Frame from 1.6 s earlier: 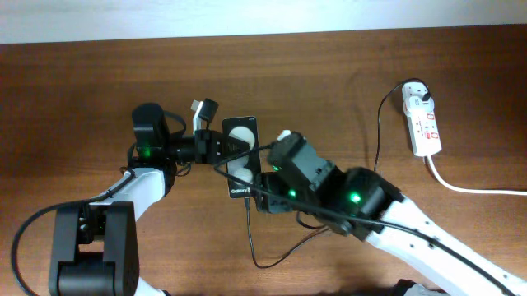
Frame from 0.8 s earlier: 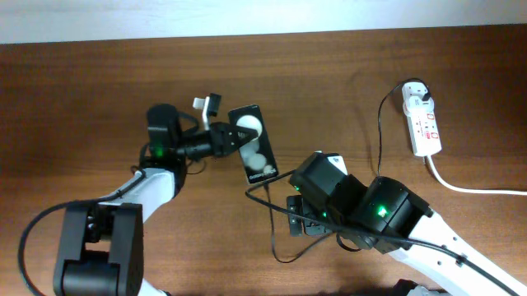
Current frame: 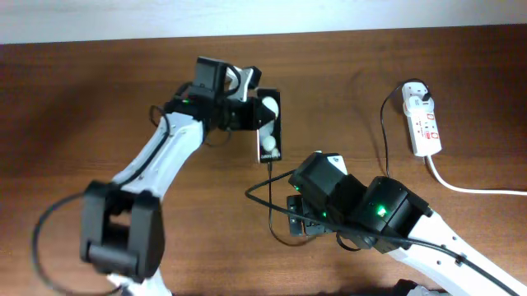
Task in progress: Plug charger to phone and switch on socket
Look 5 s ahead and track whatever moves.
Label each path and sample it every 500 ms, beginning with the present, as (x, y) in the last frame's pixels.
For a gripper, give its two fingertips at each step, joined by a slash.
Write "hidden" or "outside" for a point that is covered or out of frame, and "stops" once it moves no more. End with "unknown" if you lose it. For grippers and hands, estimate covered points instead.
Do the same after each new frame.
black Galaxy flip phone: (269, 126) (274, 139) (277, 149) stops
black charger cable: (357, 210) (365, 221) (371, 229) stops
robot's left gripper: (271, 113)/(271, 113) (284, 136)/(285, 136) (281, 142)/(283, 142) (272, 141)/(287, 138) (265, 139)/(288, 136) (172, 136)/(212, 133) (74, 208)/(132, 191) (58, 276)/(118, 257) outside outside (85, 230)/(130, 209)
robot's right gripper: (294, 213)/(340, 208) (294, 213)/(340, 208) (294, 213)/(340, 208) (294, 213)/(340, 208) (294, 213)/(340, 208) (294, 213)/(340, 208) (294, 213)/(340, 207) (294, 213)/(340, 207) (294, 213)/(340, 208) (293, 213)/(340, 207) (310, 212)/(322, 210)

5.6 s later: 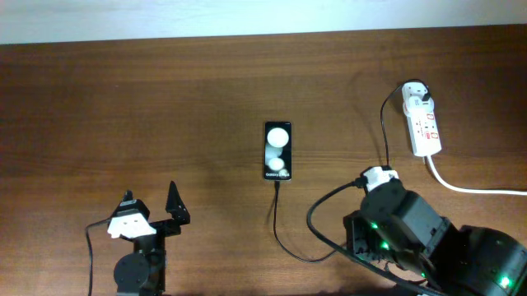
robot's right gripper: (345, 221)/(345, 221) (365, 211)/(365, 211) (424, 173)/(424, 173) (452, 114)/(452, 114) (439, 111)/(439, 111) (434, 111)/(434, 111) (428, 116)/(428, 116) (428, 128)/(428, 128) (438, 140)/(438, 140) (408, 173)/(408, 173) (392, 204)/(438, 228)

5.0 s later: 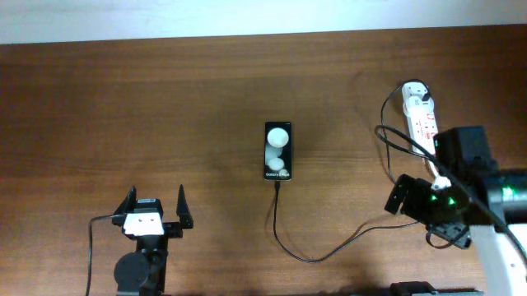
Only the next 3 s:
robot's right gripper: (392, 204)/(438, 228) (399, 211)/(445, 236) (382, 181)/(421, 189) (384, 171)/(420, 175) (374, 177)/(416, 177) stops

